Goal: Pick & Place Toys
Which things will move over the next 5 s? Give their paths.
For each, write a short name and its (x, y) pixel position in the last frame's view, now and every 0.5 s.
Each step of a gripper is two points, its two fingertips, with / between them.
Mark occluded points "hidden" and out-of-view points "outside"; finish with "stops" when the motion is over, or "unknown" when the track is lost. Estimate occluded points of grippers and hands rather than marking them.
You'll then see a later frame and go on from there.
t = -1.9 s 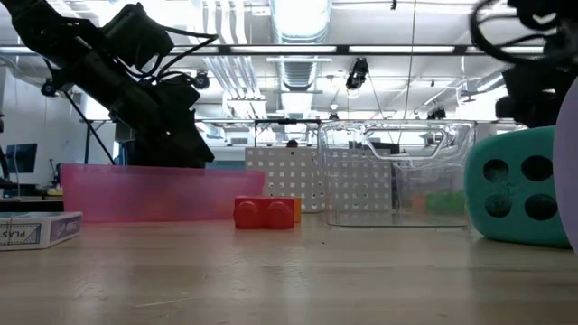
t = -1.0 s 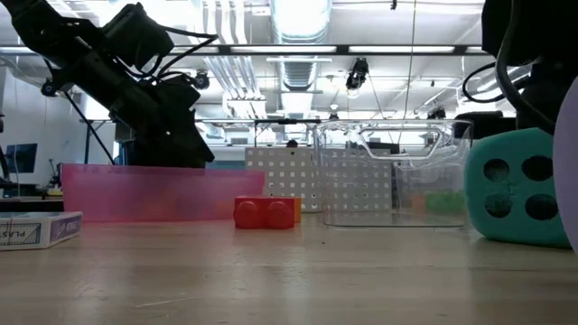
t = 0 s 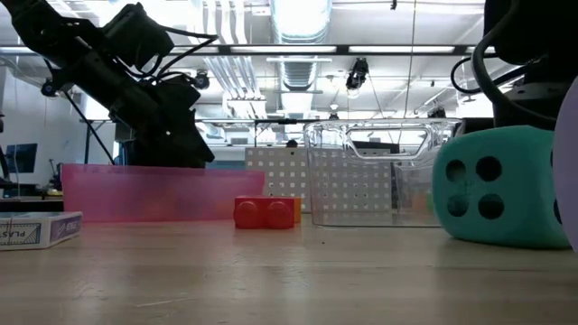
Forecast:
flat yellow toy: hidden hidden hidden hidden hidden hidden hidden hidden hidden (373, 13) (320, 23)
robot's left gripper: (200, 167)/(212, 160) (200, 167)/(212, 160) (200, 167)/(212, 160) (200, 167)/(212, 160) (200, 167)/(212, 160) (200, 167)/(212, 160) (200, 167)/(213, 160) (208, 159)/(221, 149) (231, 127)/(239, 112) (249, 72)/(251, 50) (264, 62)/(263, 45)
robot's right gripper: outside/(519, 213) outside/(522, 216) outside/(529, 220) (576, 218)/(523, 207) outside/(545, 222) outside/(545, 224) outside/(541, 223) (571, 195)/(532, 189) (509, 77)/(476, 83) (367, 5)/(352, 8) (308, 31)/(303, 32)

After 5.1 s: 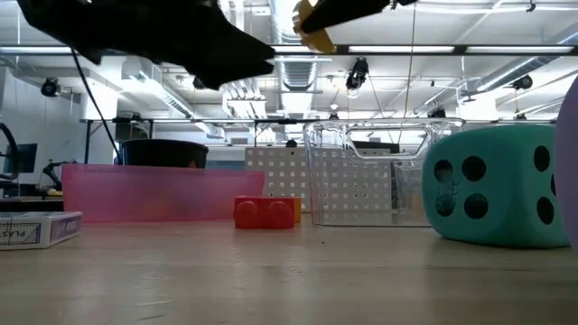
flat yellow toy: (313, 26) (305, 19) (304, 20) (305, 22) (304, 23) (304, 22) (302, 26) (299, 30) (296, 34) (261, 76) (227, 117)
robot's left gripper: (274, 68)/(274, 54) (324, 55)/(334, 44) (325, 54)/(332, 46) (326, 53)/(331, 47) (326, 53)/(331, 47) (326, 52)/(331, 45) (326, 52)/(331, 45) (325, 53)/(331, 45) (316, 67)/(322, 62) (285, 61)/(291, 54) (217, 151)/(226, 150)
robot's right gripper: (306, 29)/(302, 30) (298, 20)/(296, 22) (298, 21)/(295, 22) (297, 27)/(295, 28) (298, 29)/(296, 29) (296, 24)/(295, 25) (296, 19)/(293, 22) (292, 5)/(290, 10) (322, 4)/(315, 9) (360, 36)/(353, 43) (367, 61)/(361, 66)

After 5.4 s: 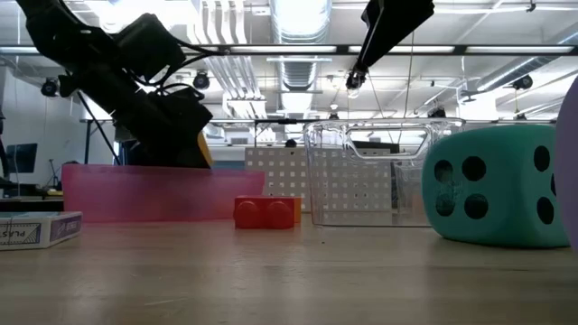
robot's left gripper: (202, 177)/(210, 175) (194, 181)/(201, 183) (199, 174)/(209, 177) (237, 132)/(245, 125) (243, 112)/(242, 96) (251, 113)/(255, 100) (251, 120)/(255, 109) stops
robot's right gripper: (368, 65)/(361, 70) (369, 67)/(362, 71) (369, 67)/(362, 72) (454, 65)/(436, 74) (496, 55)/(471, 72) (462, 79)/(442, 85) (456, 78)/(437, 85) outside/(550, 103) outside outside outside

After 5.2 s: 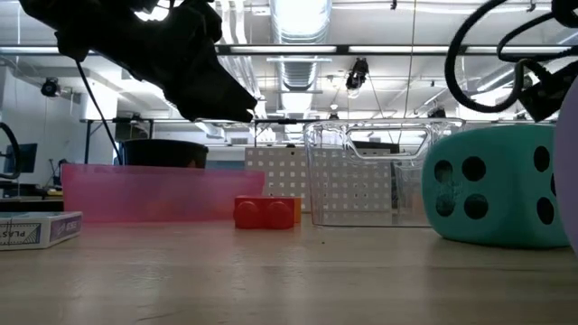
dark red block: hidden hidden hidden hidden hidden hidden hidden (492, 103) (445, 67) (404, 44) (385, 32)
robot's left gripper: (252, 118)/(255, 106) (252, 118)/(255, 105) (252, 118)/(255, 105) (252, 118)/(255, 105) (252, 118)/(255, 105) (252, 118)/(255, 105) (252, 118)/(255, 105) (264, 97)/(268, 80) (294, 55)/(301, 26) (365, 53)/(385, 29) (364, 64)/(383, 43)
robot's right gripper: outside outside outside outside outside outside outside (550, 154)/(548, 157) (426, 52)/(425, 60) (390, 59)/(389, 65) (375, 31)/(375, 40)

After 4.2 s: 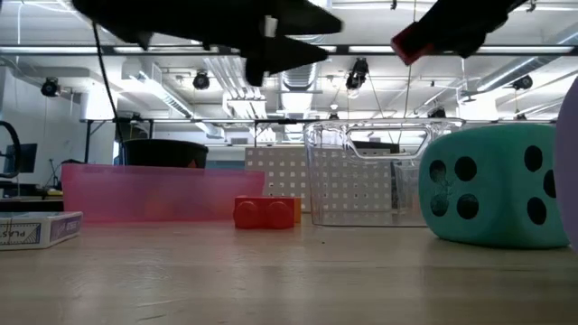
dark red block: (413, 43) (398, 44) (377, 24) (359, 29) (364, 26) (366, 24) (366, 23) (365, 23) (365, 22) (365, 20) (362, 15)
robot's left gripper: (328, 54)/(341, 26) (363, 66)/(382, 47) (366, 54)/(385, 34) (371, 47)/(385, 32) (373, 47)/(383, 36) (375, 45)/(383, 36) (375, 44)/(383, 35) (375, 46)/(382, 38) (374, 47)/(381, 39) (373, 48)/(380, 41) (370, 42)/(376, 35)
robot's right gripper: (402, 49)/(401, 56) (387, 50)/(386, 57) (368, 26)/(369, 37) (349, 32)/(351, 40) (351, 26)/(353, 34) (351, 26)/(353, 35) (351, 24)/(352, 34) (348, 27)/(347, 37) (351, 29)/(349, 37) (355, 27)/(352, 35) (358, 21)/(356, 30)

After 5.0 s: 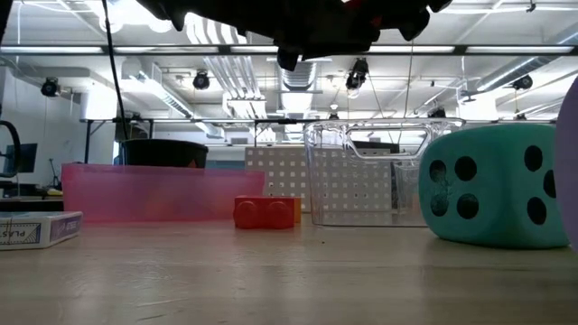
dark red block: (362, 15) (360, 15) (358, 19) (312, 48) (249, 97) (197, 144) hidden hidden hidden hidden hidden
robot's left gripper: (370, 42)/(376, 35) (366, 46)/(373, 38) (365, 49)/(371, 41) (350, 64)/(356, 59) (233, 118)/(239, 118) (178, 175)/(185, 179) (178, 178)/(185, 183) (198, 144)/(210, 142) (211, 112)/(215, 97) (229, 108)/(230, 90) (266, 160)/(271, 164)
robot's right gripper: (358, 21)/(356, 30) (362, 20)/(360, 30) (369, 23)/(366, 32) (384, 39)/(380, 47) (401, 65)/(397, 71) (384, 56)/(379, 60) (372, 96)/(368, 98) (398, 71)/(392, 75) (466, 56)/(455, 66) (481, 71)/(465, 81) (471, 35)/(455, 49)

